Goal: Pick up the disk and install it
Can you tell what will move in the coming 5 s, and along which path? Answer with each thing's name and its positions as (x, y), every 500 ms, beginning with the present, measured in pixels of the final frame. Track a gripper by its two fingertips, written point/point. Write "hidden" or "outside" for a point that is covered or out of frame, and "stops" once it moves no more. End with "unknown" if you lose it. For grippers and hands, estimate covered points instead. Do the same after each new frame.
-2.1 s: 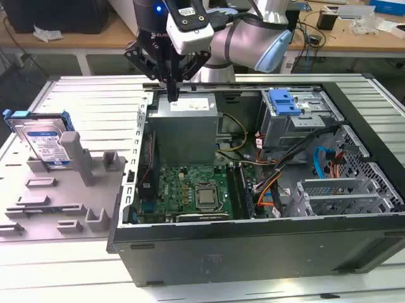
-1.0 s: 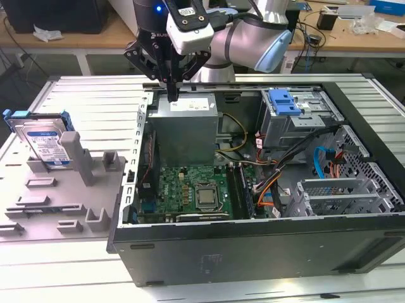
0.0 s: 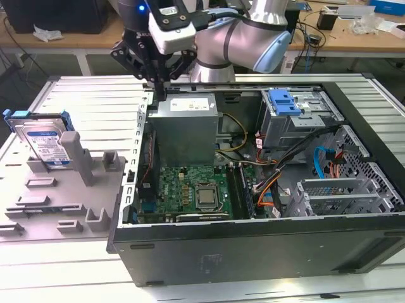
gripper: (166, 101)/(166, 101) (155, 100)/(155, 100) (145, 98)/(144, 98) (128, 96)/(127, 96) (113, 94)/(113, 94) (98, 92)/(98, 92) (83, 91)/(82, 91) (70, 90)/(69, 90) (51, 89)/(50, 89) (32, 88)/(32, 88) (23, 88)/(23, 88)

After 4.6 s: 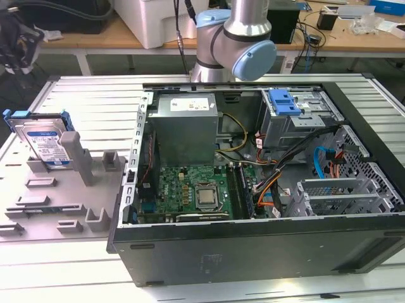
gripper: (29, 88)/(28, 88) (23, 88)/(23, 88) (23, 88)/(23, 88) (23, 88)/(23, 88) (23, 88)/(23, 88) (23, 88)/(23, 88) (24, 88)/(23, 88) (23, 88)/(22, 88) (22, 88)/(21, 89) stops

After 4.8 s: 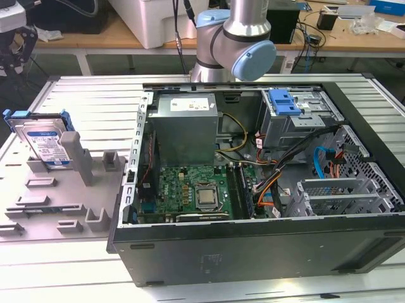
gripper: (20, 89)/(19, 89) (19, 90)/(18, 90) (18, 91)/(18, 91) (18, 92)/(18, 92) (20, 92)/(16, 94) (22, 92)/(15, 96) (26, 90)/(11, 99) (25, 91)/(12, 101) stops

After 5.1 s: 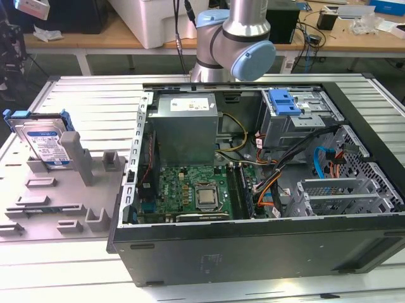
gripper: (22, 93)/(13, 103) (21, 93)/(12, 104) (18, 95)/(10, 106) (16, 97)/(9, 107) (17, 98)/(11, 109) (18, 99)/(11, 109) (18, 99)/(11, 110) (19, 100)/(12, 110) (20, 101)/(12, 112) (20, 103)/(12, 114) (21, 104)/(13, 115)

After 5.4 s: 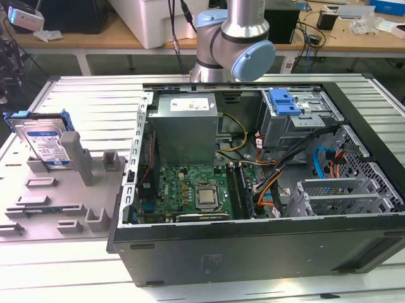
gripper: (21, 105)/(13, 116) (20, 106)/(13, 117) (22, 108)/(14, 119) (23, 110)/(15, 121) (24, 111)/(16, 122) (26, 114)/(18, 125) (27, 116)/(20, 127) (29, 120)/(23, 131) (31, 122)/(25, 133) (32, 125)/(26, 136) (33, 127)/(28, 138)

